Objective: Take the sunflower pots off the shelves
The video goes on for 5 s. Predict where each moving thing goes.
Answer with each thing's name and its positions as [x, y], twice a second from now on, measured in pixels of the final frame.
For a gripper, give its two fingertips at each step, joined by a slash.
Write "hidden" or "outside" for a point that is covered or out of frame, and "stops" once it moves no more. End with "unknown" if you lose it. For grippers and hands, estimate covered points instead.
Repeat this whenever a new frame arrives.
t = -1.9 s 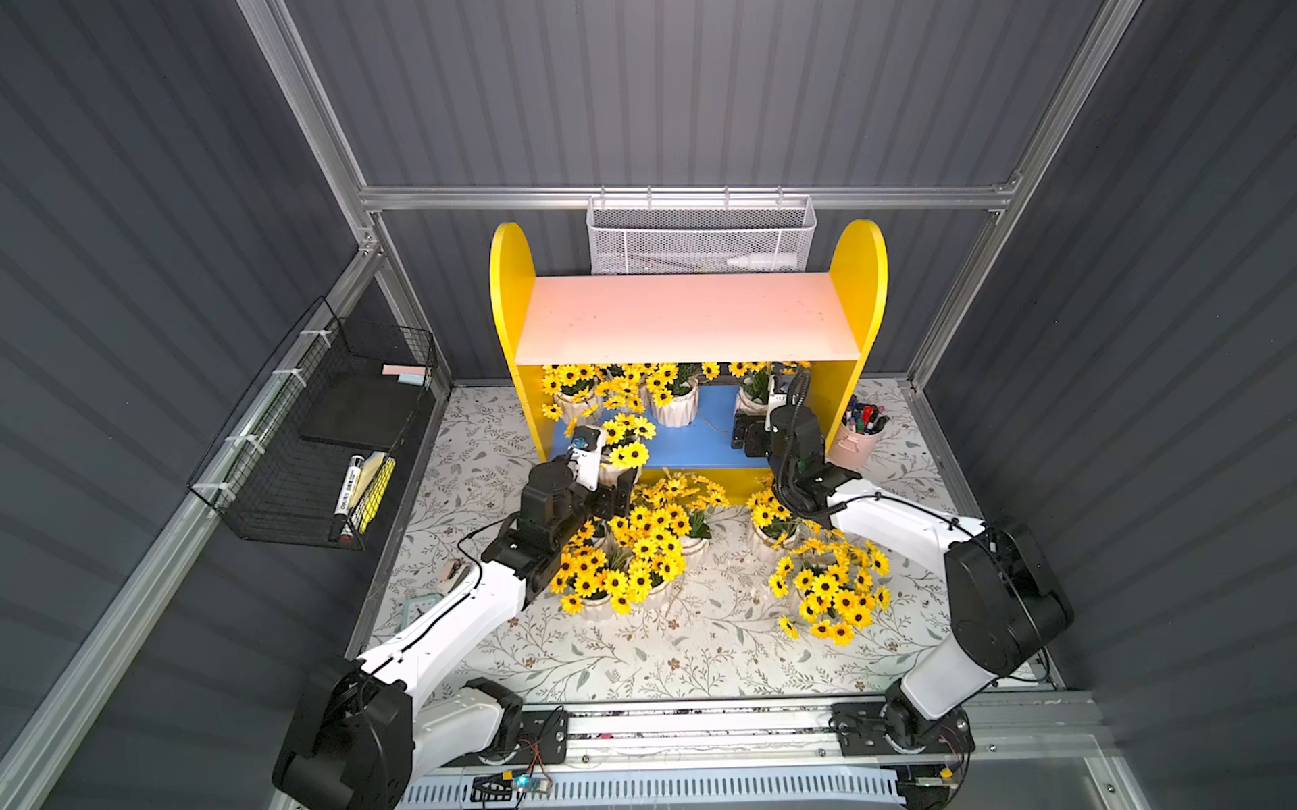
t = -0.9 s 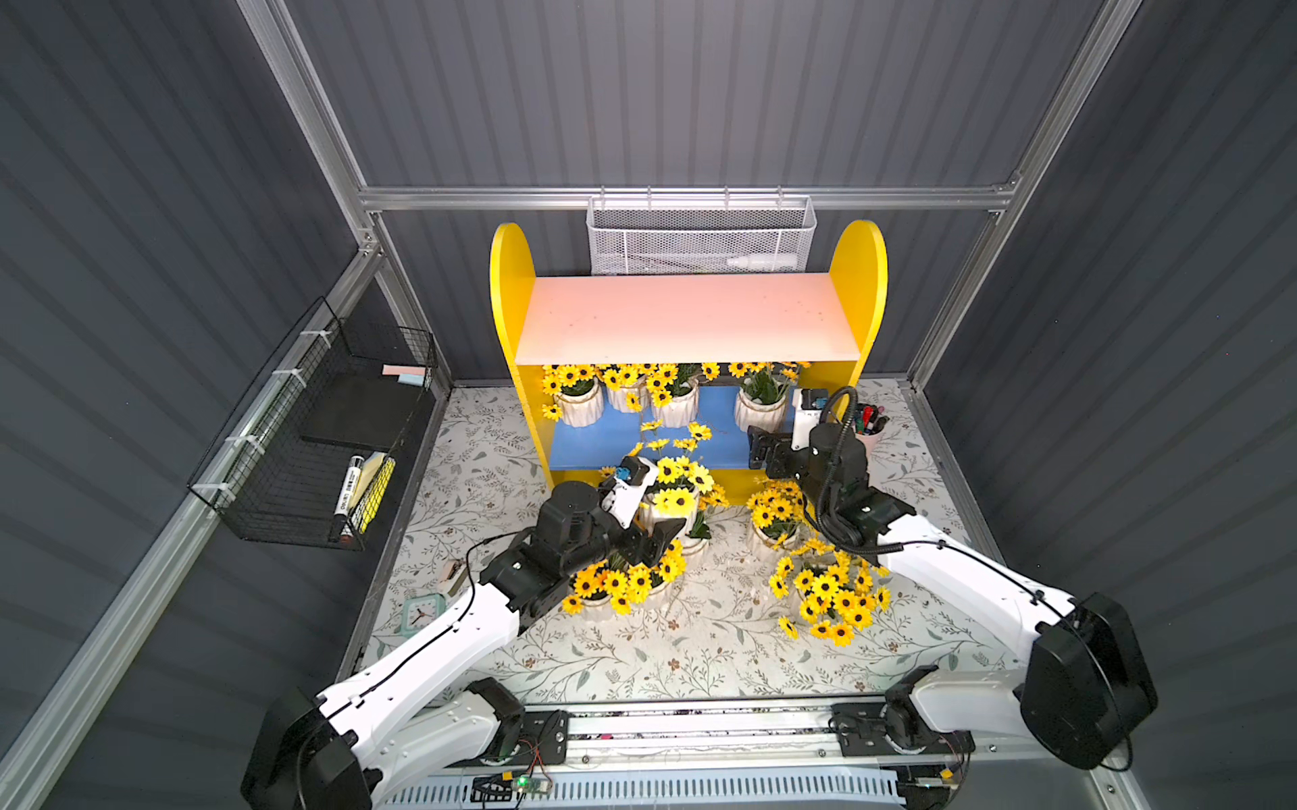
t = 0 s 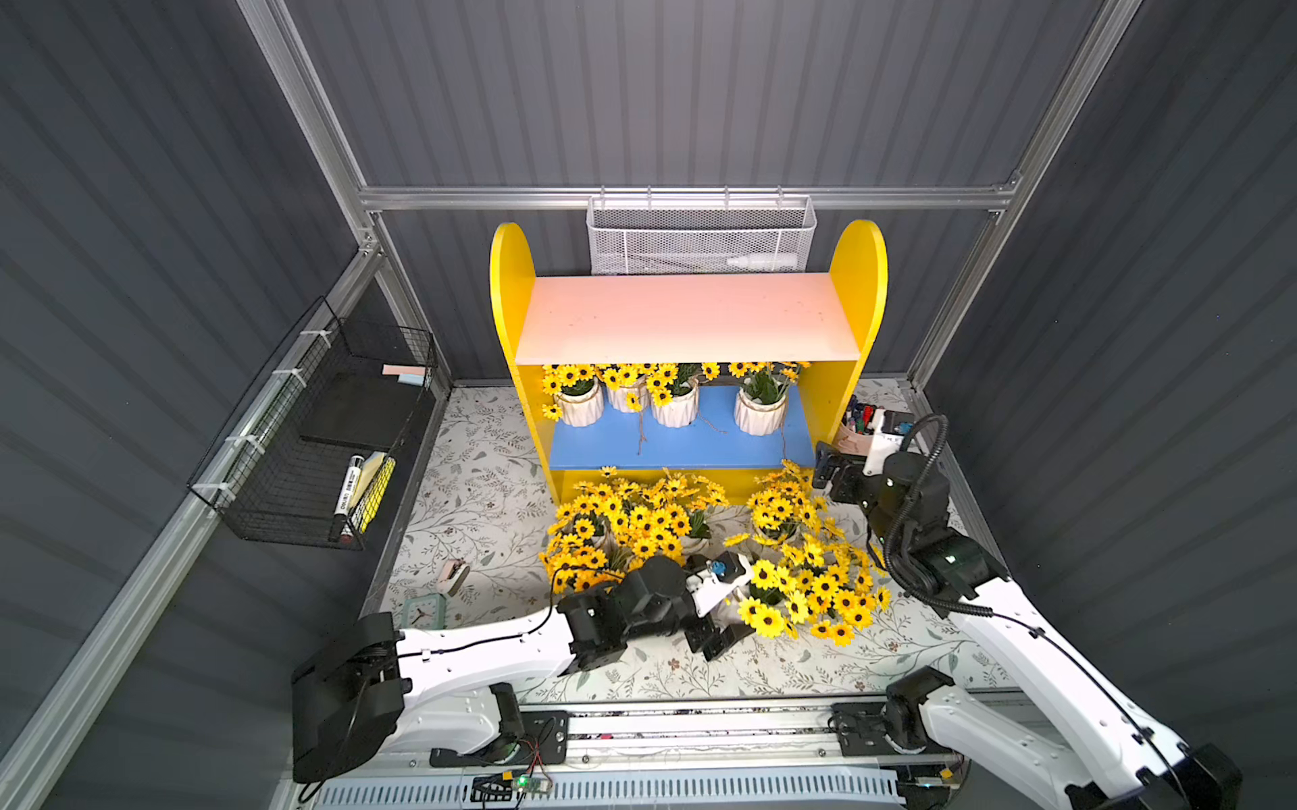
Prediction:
robot's left gripper: [733, 566]/[756, 613] [723, 592]/[746, 637] [738, 583]/[762, 625] [732, 574]/[762, 620] [696, 575]/[728, 624] [633, 478]/[679, 517] [594, 456]/[643, 484] [592, 466]/[640, 495] stops
robot's right gripper: [819, 443]/[873, 450] [842, 446]/[897, 455] [839, 448]/[893, 456] [837, 450]/[890, 458] [820, 457]/[866, 461] [749, 430]/[801, 427] [744, 402]/[793, 402] [740, 387]/[787, 388] [740, 387]/[786, 389] [736, 408]/[781, 403] [737, 389]/[784, 384]

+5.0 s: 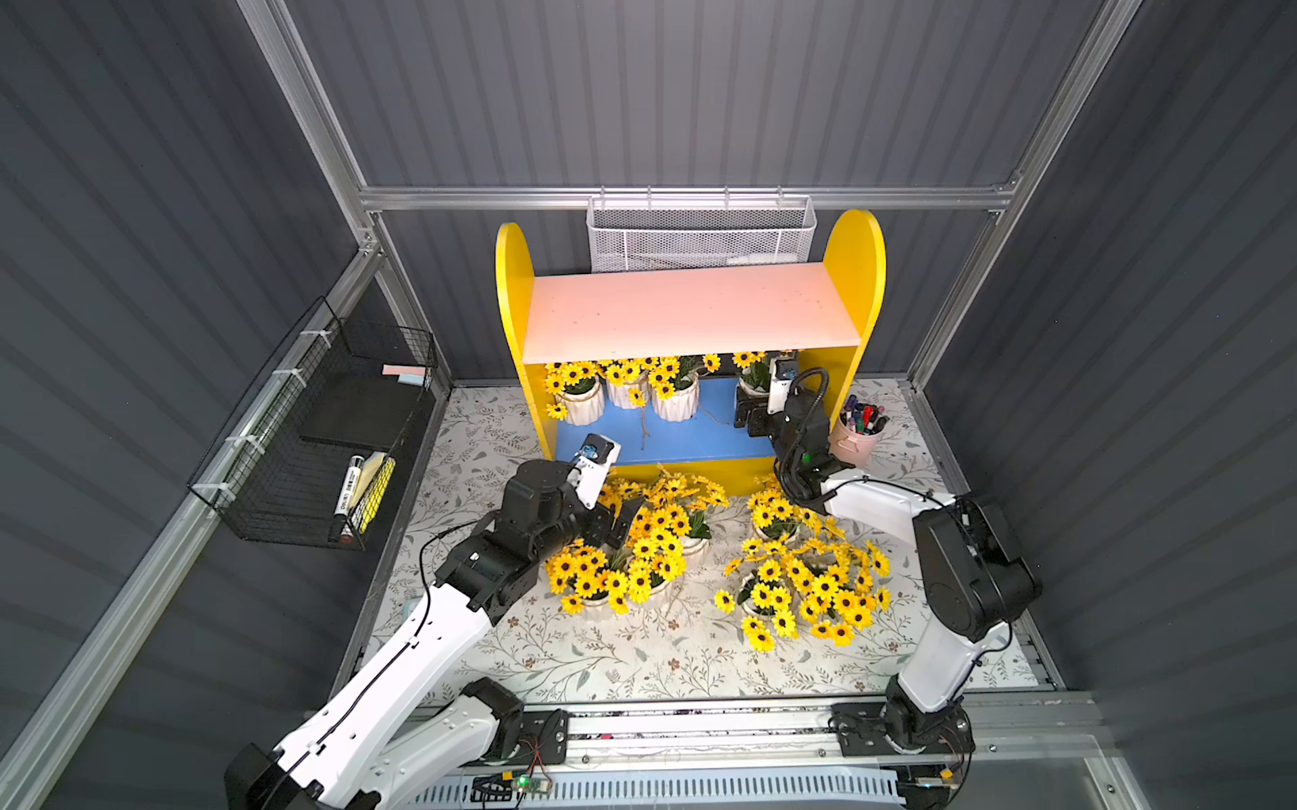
sunflower pot: [758, 385] [756, 383] [754, 381] [756, 383] [745, 392] [737, 410] [735, 477] [699, 585] [648, 633] [643, 625] [639, 620]
robot's left gripper: [594, 467]/[642, 497] [594, 467]/[642, 497] [595, 466]/[642, 496] [594, 467]/[642, 497] [594, 467]/[642, 497] [595, 467]/[642, 497] [587, 466]/[636, 495] [576, 465]/[626, 491] stops
robot's right gripper: [737, 389]/[784, 384] [737, 380]/[782, 375] [733, 382]/[778, 377] [734, 384]/[777, 378] [720, 405]/[762, 394] [716, 409]/[758, 395] [710, 459]/[754, 429] [682, 611]/[712, 558] [638, 662]/[662, 608] [614, 657]/[640, 608] [623, 653]/[652, 601]

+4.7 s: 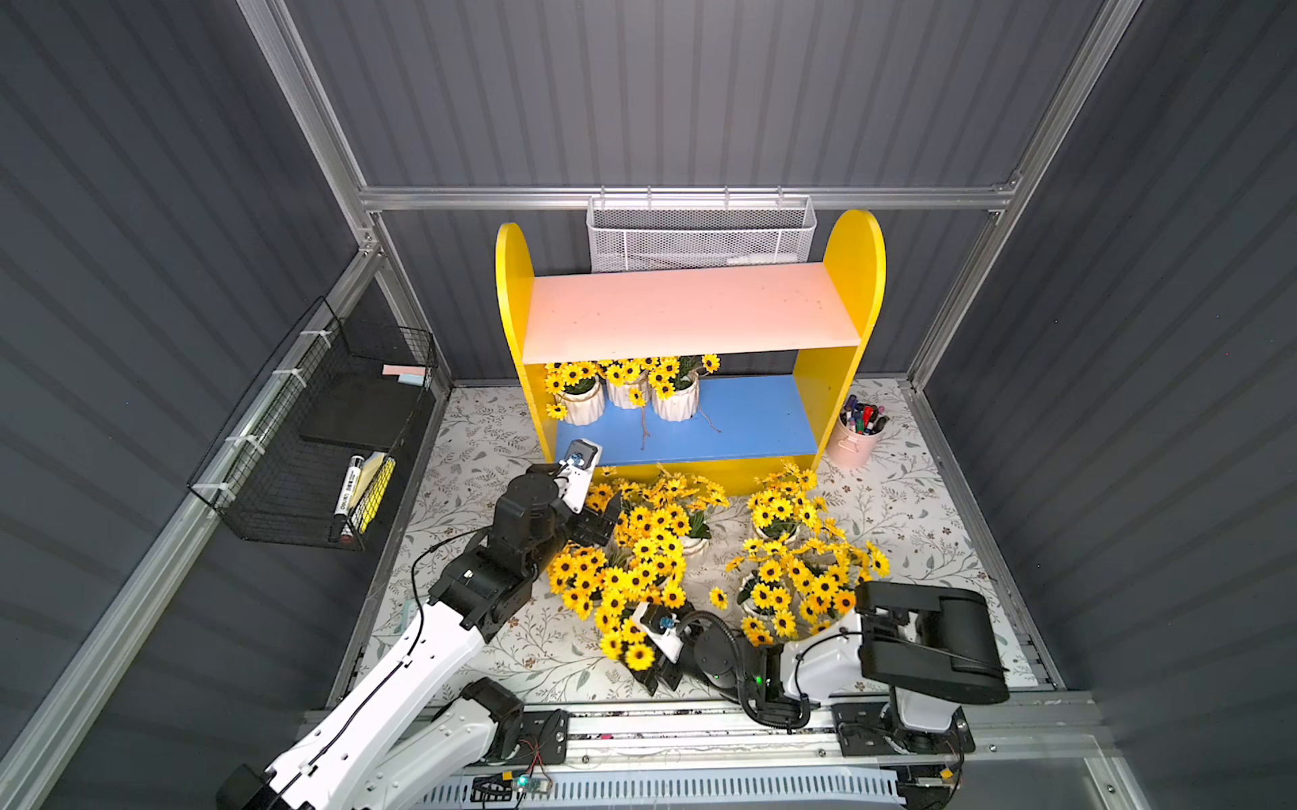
sunflower pot: [764, 597] [764, 596] [766, 593] [771, 585] [779, 576] [787, 569] stops
robot's left gripper: [567, 463]/[619, 489] [568, 463]/[620, 490] [569, 463]/[621, 490] [572, 464]/[623, 492] [572, 464]/[623, 492] [570, 456]/[623, 479] [592, 439]/[641, 462] [584, 456]/[632, 470] stops
robot's right gripper: [616, 654]/[644, 602] [638, 662]/[664, 609] [654, 651]/[680, 607] [688, 657]/[714, 615] [721, 623]/[751, 595] [706, 605]/[736, 578] [693, 495]/[735, 468] [681, 421]/[722, 403] [668, 405]/[706, 385] [662, 397]/[698, 373] [652, 390]/[687, 364]

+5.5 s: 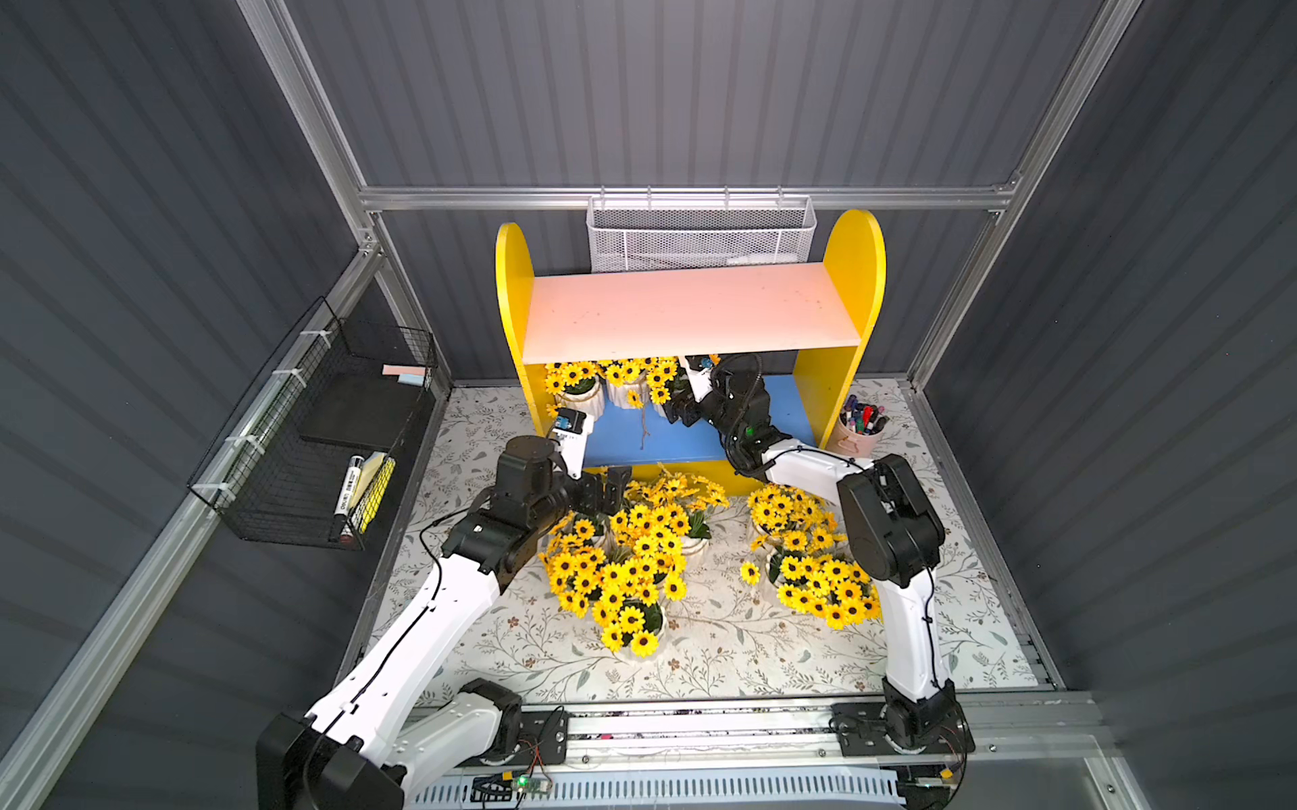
sunflower pot: [675, 387] [678, 392] [696, 402] [716, 425] [726, 487] [723, 553] [703, 571] [704, 569] [711, 561] stops
robot's right gripper: [652, 387]/[682, 364] [662, 394]/[693, 371] [678, 407]/[711, 385] [690, 429]/[725, 401] [708, 503]/[743, 464] [707, 590]/[736, 550] [688, 594]/[718, 560] [691, 574]/[727, 547] [692, 569]/[735, 542] [709, 579]/[754, 554] [709, 588]/[751, 553]

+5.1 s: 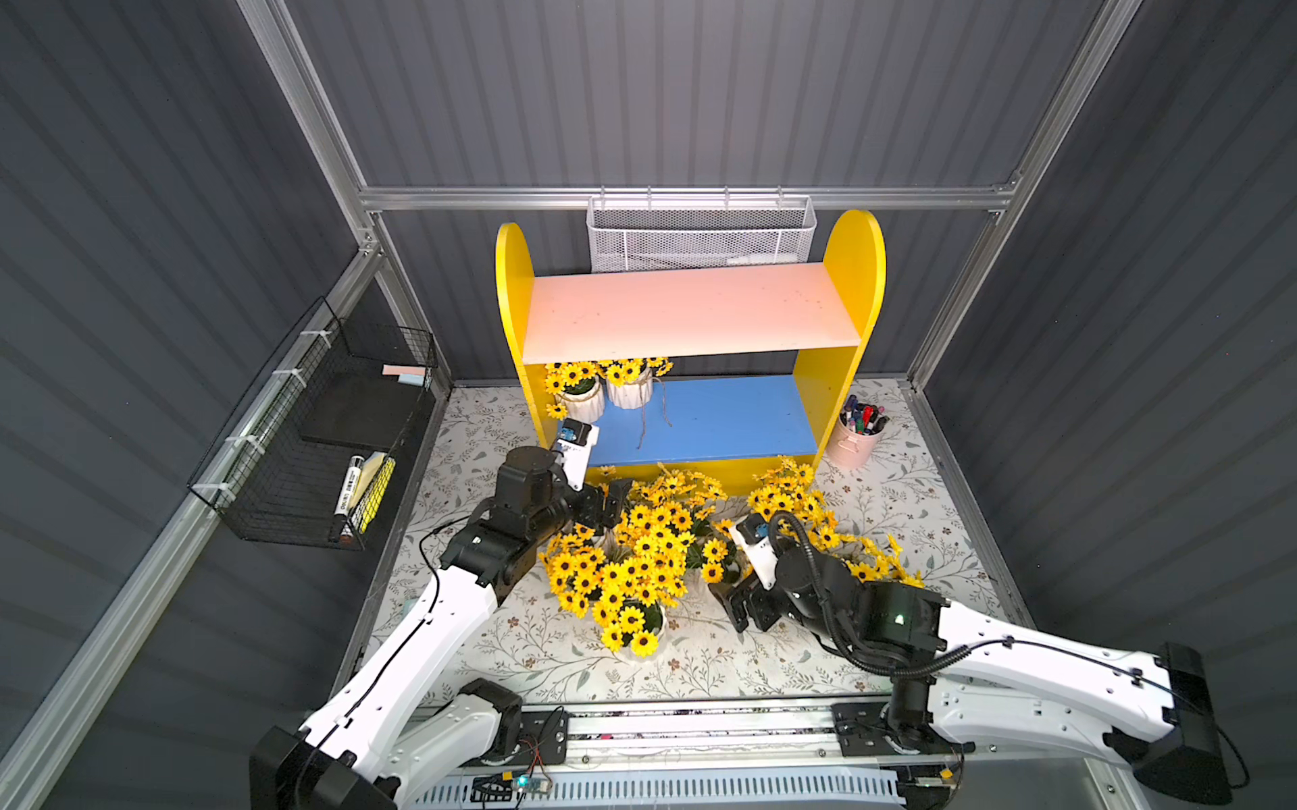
sunflower pot: [628, 383] [628, 383] [628, 383] [628, 383] [628, 383] [626, 381] [626, 379] [631, 385] [647, 395] [673, 427] [700, 480]
robot's left gripper: [583, 459]/[631, 479] [573, 423]/[625, 434] [572, 431]/[624, 446] [549, 454]/[602, 471] [551, 459]/[604, 478] [554, 459]/[607, 478] [553, 459]/[606, 479] [553, 458]/[605, 478] [556, 456]/[609, 476] [562, 457]/[614, 478] [578, 458]/[627, 480]
robot's right gripper: [710, 584]/[752, 548] [732, 501]/[781, 480] [692, 454]/[733, 432] [642, 408]/[674, 380] [621, 389]/[649, 359] [611, 385]/[636, 355] [605, 385]/[628, 357] [607, 392]/[630, 363] [627, 408]/[654, 379] [650, 402]/[683, 373] [669, 431]/[706, 395]

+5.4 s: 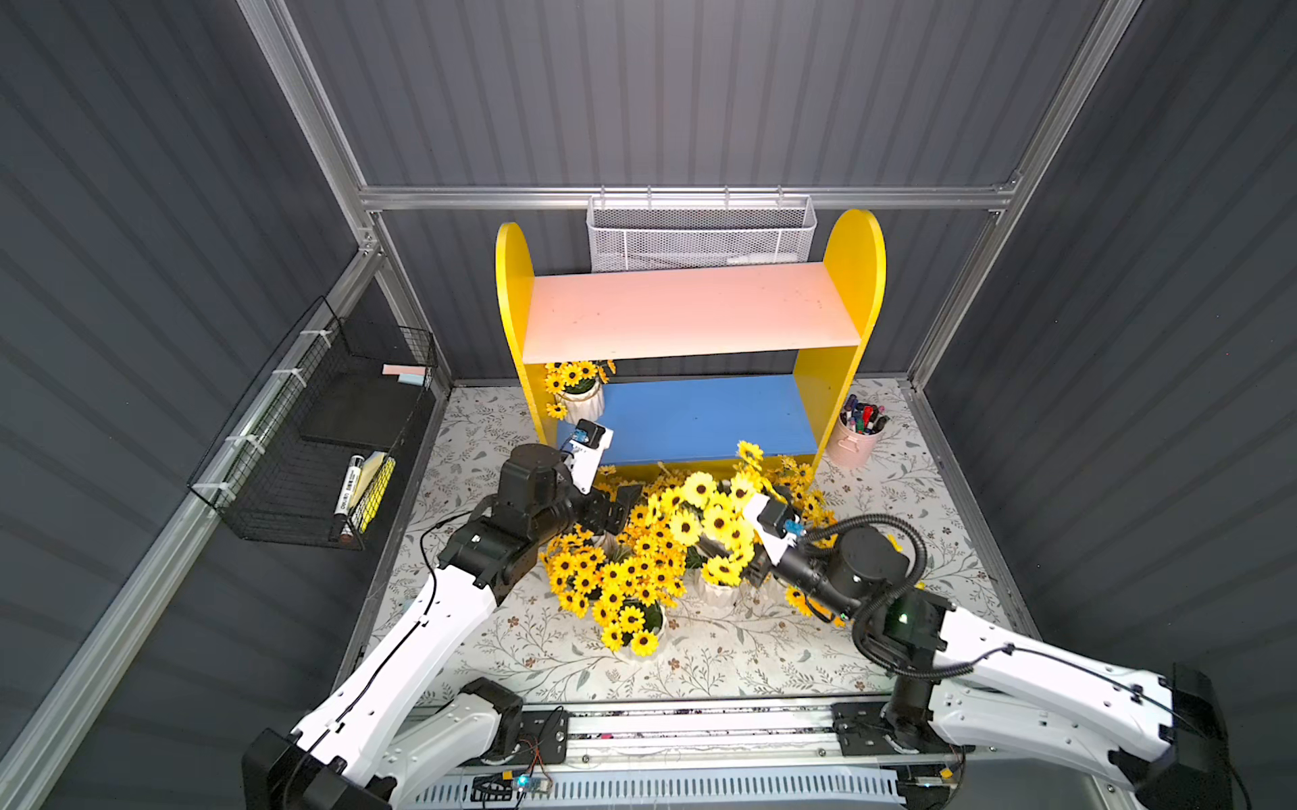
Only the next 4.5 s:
sunflower pot: [723, 526] [721, 606] [709, 617] [694, 611] stops
robot's left gripper: [594, 460]/[641, 486] [601, 466]/[647, 493] [598, 467]/[644, 493] [598, 468]/[643, 494] [597, 467]/[643, 494] [600, 468]/[646, 496] [593, 465]/[640, 494] [582, 449]/[633, 476] [561, 436]/[617, 447] [556, 444]/[610, 451]
robot's right gripper: [695, 531]/[730, 481] [699, 632]/[726, 581] [690, 632]/[721, 590] [675, 623]/[708, 585] [679, 628]/[716, 588] [704, 651]/[739, 610] [729, 660]/[760, 623] [734, 570]/[776, 533] [750, 474]/[800, 457] [690, 461]/[729, 440]

